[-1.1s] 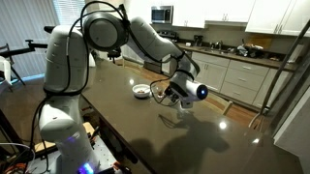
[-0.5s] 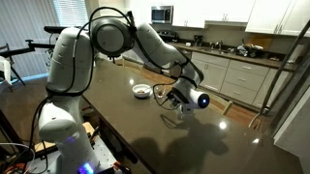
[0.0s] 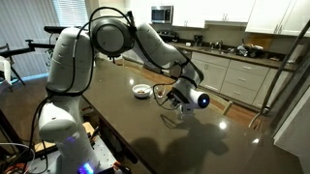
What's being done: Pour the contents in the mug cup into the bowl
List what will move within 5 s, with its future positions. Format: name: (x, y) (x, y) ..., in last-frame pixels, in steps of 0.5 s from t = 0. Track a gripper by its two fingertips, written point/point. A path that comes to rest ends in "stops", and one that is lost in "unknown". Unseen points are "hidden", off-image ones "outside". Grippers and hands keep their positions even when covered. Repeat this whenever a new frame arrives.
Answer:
gripper: (174, 99)/(176, 97) (174, 100)/(175, 99) (172, 103)/(174, 101) (172, 104)/(174, 102) (172, 104)/(174, 103) (173, 104)/(175, 103) (174, 104)/(175, 103) stops

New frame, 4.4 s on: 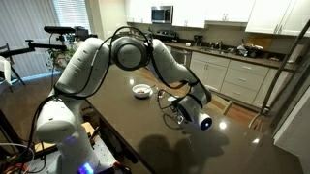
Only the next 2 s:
gripper: (174, 104)/(176, 103) (174, 105)/(177, 103) (173, 106)/(181, 103) (176, 107)/(186, 102) (180, 105)/(189, 98)

